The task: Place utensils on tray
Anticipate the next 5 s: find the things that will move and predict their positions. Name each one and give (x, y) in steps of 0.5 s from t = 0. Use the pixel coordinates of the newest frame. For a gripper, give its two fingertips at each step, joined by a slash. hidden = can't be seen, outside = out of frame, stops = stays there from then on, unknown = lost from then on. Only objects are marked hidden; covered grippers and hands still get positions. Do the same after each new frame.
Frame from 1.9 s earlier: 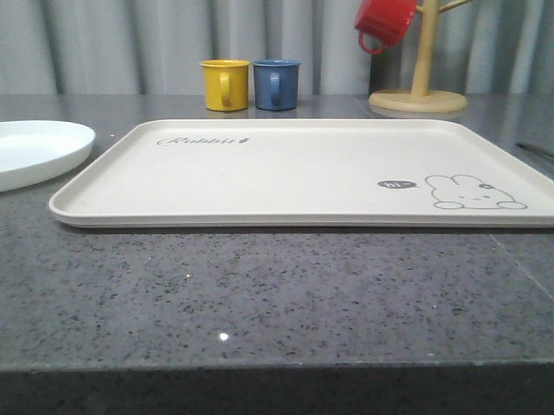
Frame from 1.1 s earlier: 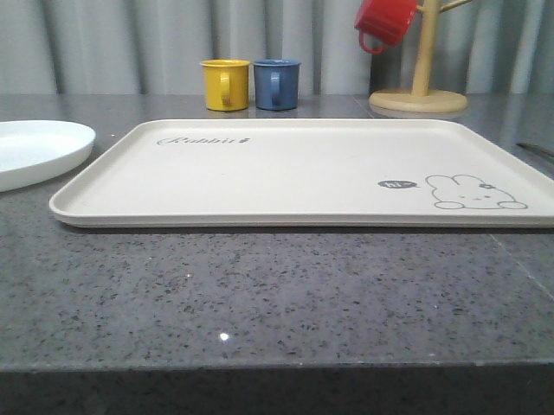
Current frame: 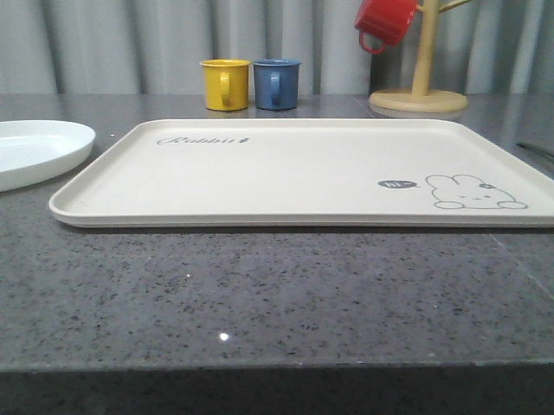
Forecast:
white plate: (7, 156) (7, 156) (7, 156) (7, 156) (7, 156) (6, 157) (26, 120) (130, 128) (197, 155) (205, 161) (212, 165)
robot's left gripper: outside outside outside outside outside outside outside (70, 73)/(71, 72) (142, 138)/(147, 136) (113, 91)/(149, 82) outside

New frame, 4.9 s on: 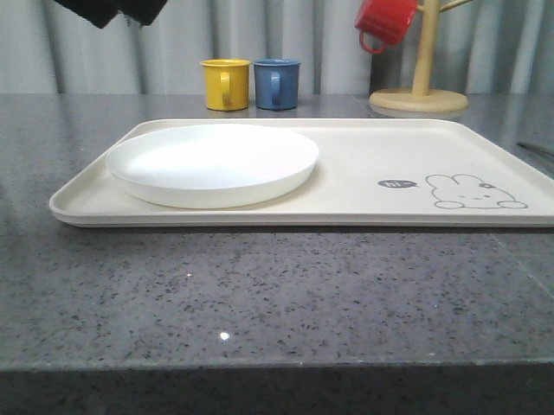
metal fork: (544, 153) (544, 153) (544, 153) (544, 153) (544, 153) (544, 153) (544, 153) (543, 152) (516, 105) (473, 108) (420, 140)
robot's left gripper: (112, 1)/outside outside outside stops
robot's right gripper: outside outside outside outside outside outside outside outside outside (383, 87)/(390, 87) (367, 153)/(375, 154)

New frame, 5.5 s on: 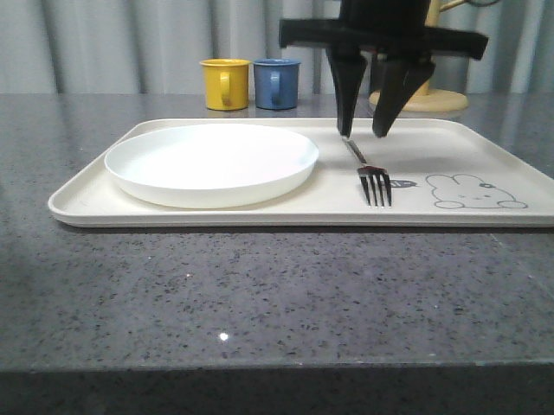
metal chopsticks: hidden hidden hidden hidden hidden (467, 138) (444, 158) (424, 172) stops
robot's right gripper: (357, 123)/(390, 125) (545, 40)/outside outside outside outside outside (441, 161)/(456, 166) (429, 151)/(467, 165) outside outside outside

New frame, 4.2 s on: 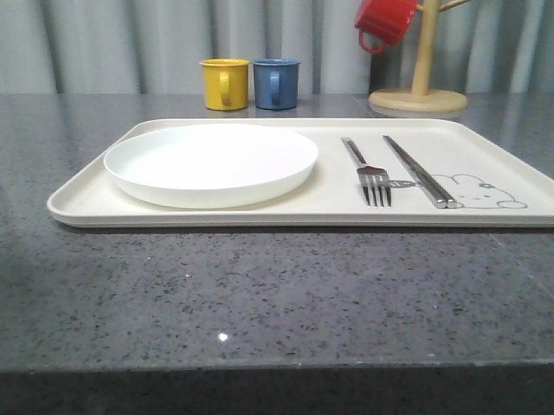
metal spoon: hidden hidden hidden hidden (507, 125) (495, 154) (487, 172) stops
robot's right gripper: outside outside outside outside (533, 85)/(541, 86) (480, 153)/(488, 155) (466, 141)/(508, 151) (522, 14)/outside outside outside outside

